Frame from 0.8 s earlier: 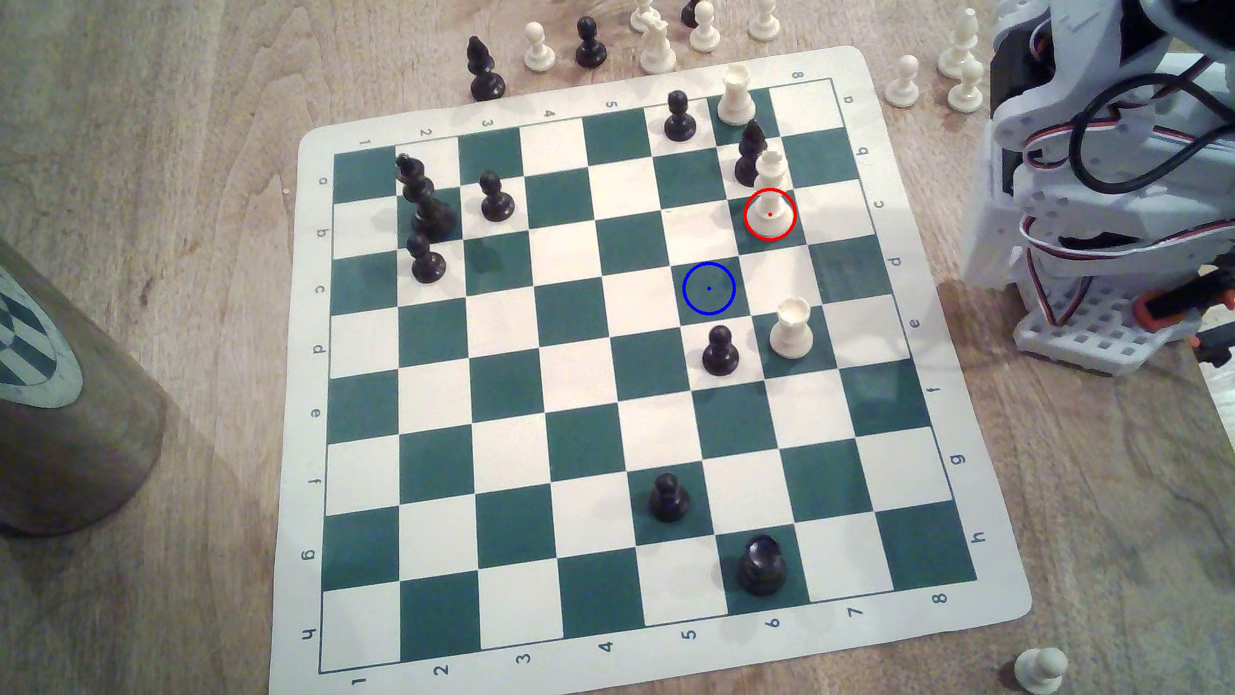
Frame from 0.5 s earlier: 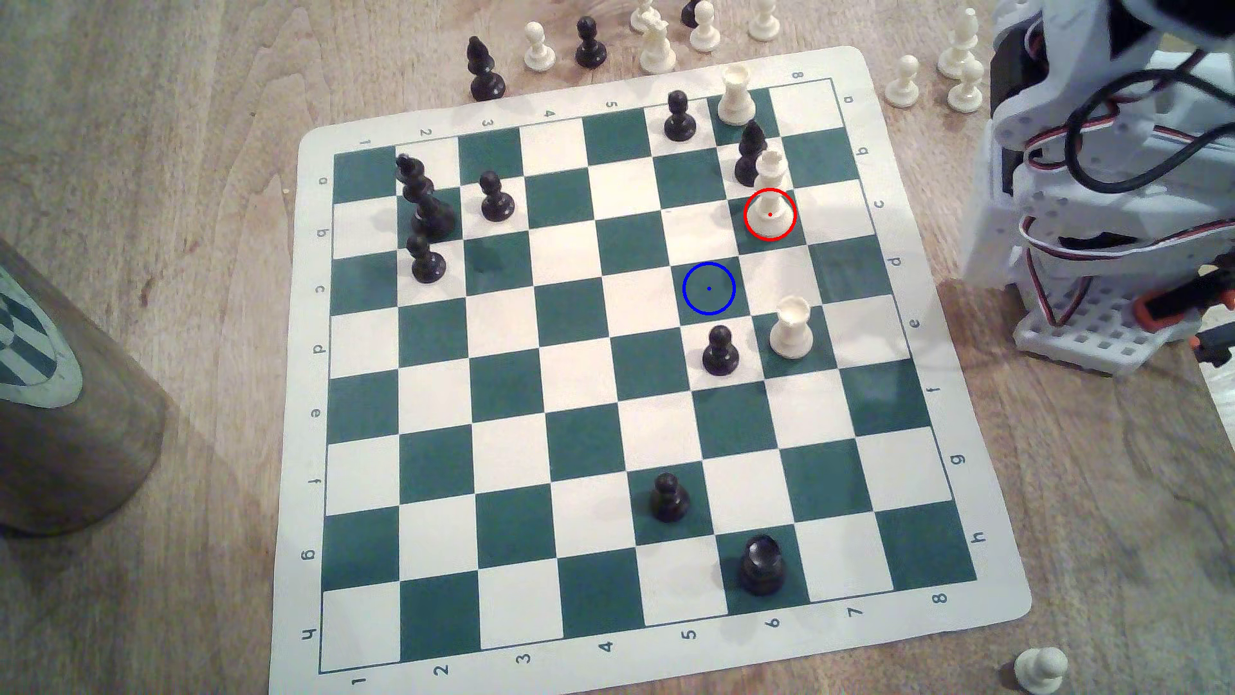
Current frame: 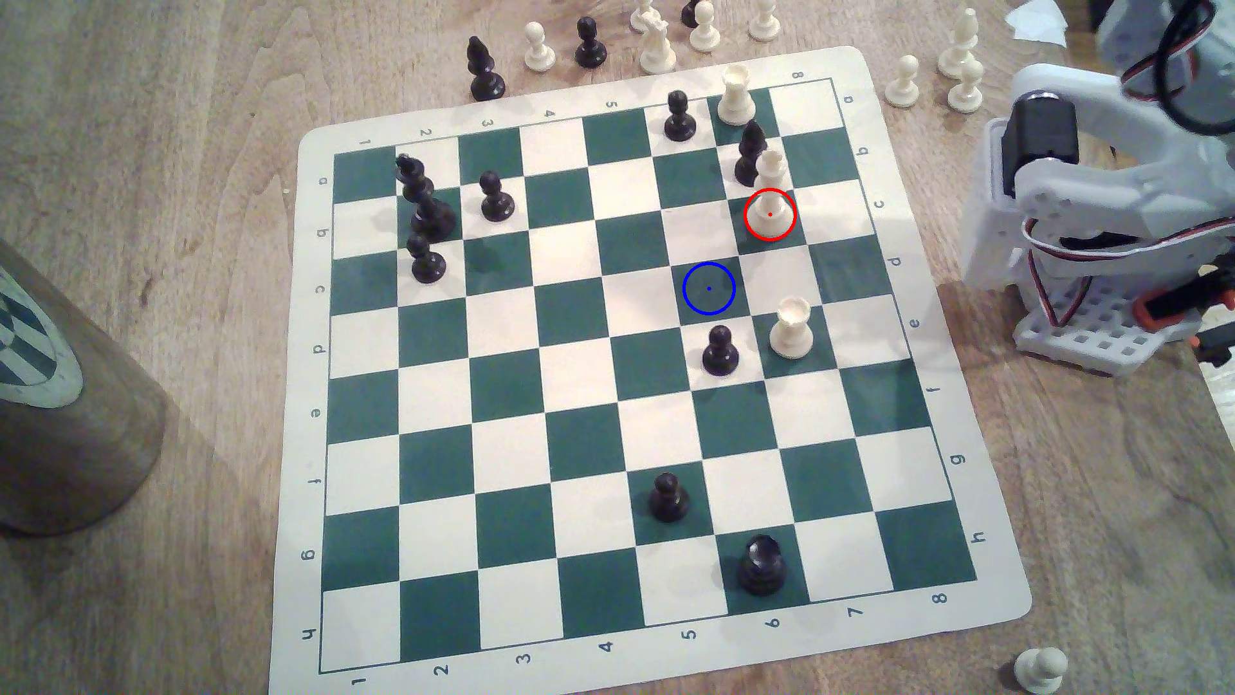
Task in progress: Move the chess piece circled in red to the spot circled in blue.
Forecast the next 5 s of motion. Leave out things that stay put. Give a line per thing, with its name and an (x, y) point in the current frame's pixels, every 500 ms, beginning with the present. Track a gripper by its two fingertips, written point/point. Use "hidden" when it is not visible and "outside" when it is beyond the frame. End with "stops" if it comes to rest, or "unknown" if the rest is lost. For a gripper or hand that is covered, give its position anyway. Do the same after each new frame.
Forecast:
white chess king: (770, 199) (770, 199) (770, 199) (770, 199) (770, 199) (770, 199) (770, 199) (770, 199) (776, 188) (768, 170) (719, 217)
white robot gripper: outside outside outside outside outside (774, 218)/(796, 179) (758, 210)/(782, 174) (760, 207)/(780, 178) (765, 190)/(784, 166) (753, 164)/(774, 145) (703, 206)/(724, 187)

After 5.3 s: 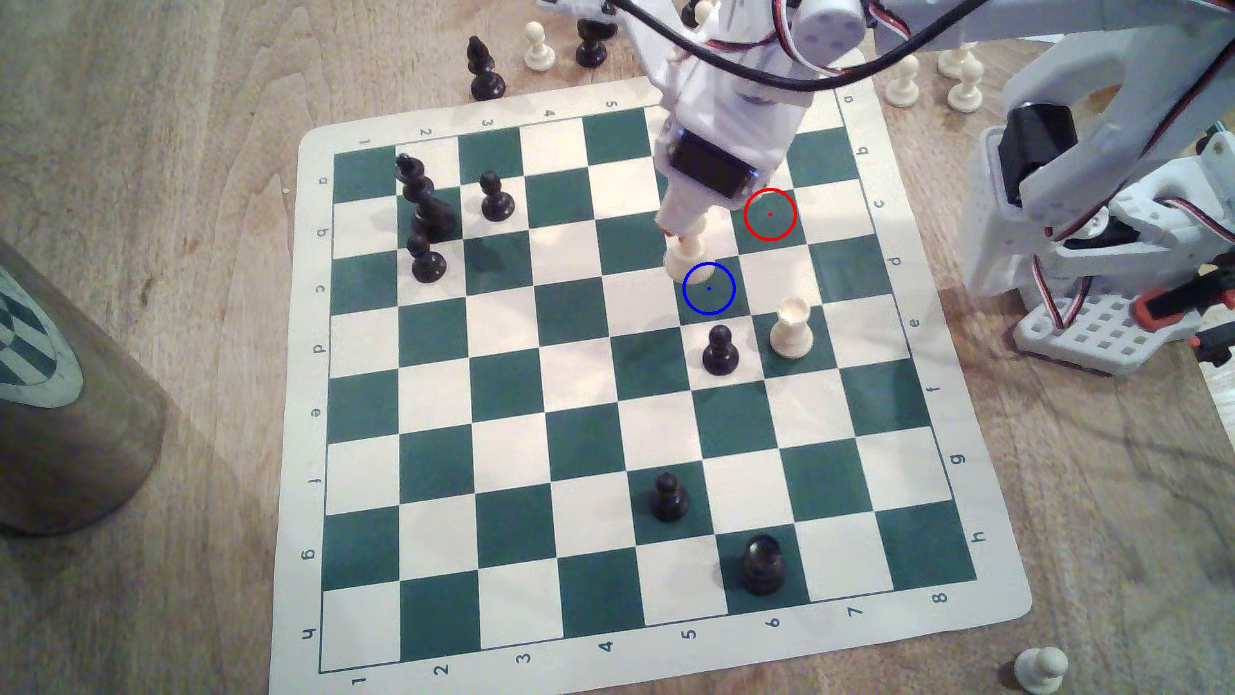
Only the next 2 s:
white chess king: (689, 245) (710, 272) stops
white robot gripper: (673, 232)/(695, 212) (699, 259)/(716, 239) (689, 268)/(716, 236) (690, 278)/(718, 238) (691, 284)/(720, 239)

